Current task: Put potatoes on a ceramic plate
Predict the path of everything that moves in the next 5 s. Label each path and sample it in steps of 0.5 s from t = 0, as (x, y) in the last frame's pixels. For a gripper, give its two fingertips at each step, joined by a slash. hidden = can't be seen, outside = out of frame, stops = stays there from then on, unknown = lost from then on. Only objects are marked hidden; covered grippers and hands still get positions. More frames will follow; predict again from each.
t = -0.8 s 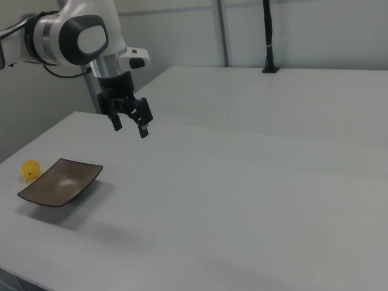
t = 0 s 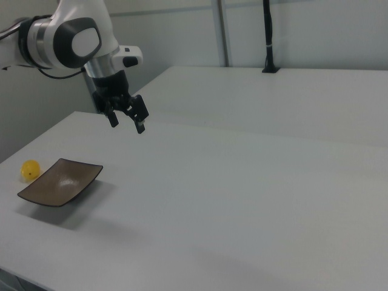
yellow potato: (31, 170) (31, 170) (31, 170) (31, 170) (31, 170) (31, 170) (32, 166) (33, 158) (35, 151) (35, 141) (41, 146)
gripper: (142, 133)/(117, 128) (119, 128)/(95, 123) (86, 116)/(62, 111) (60, 117)/(34, 113) (46, 133)/(21, 133) (44, 150)/(20, 152) (45, 161)/(21, 165) (45, 165)/(29, 167) (44, 156)/(28, 158) (46, 134)/(29, 137) (46, 142)/(28, 145)

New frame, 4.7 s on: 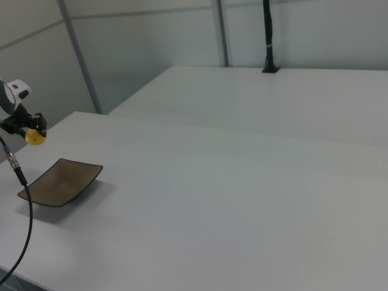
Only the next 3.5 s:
yellow potato: (35, 136) (47, 155) (59, 174) (63, 183) (60, 183) (57, 183) stops
gripper: (45, 135)/(28, 137) (51, 151)/(34, 154) (61, 167)/(43, 171) (65, 161)/(40, 166) (74, 158)/(50, 162) (115, 148)/(93, 147) (152, 144)/(128, 137) (155, 143)/(130, 134)

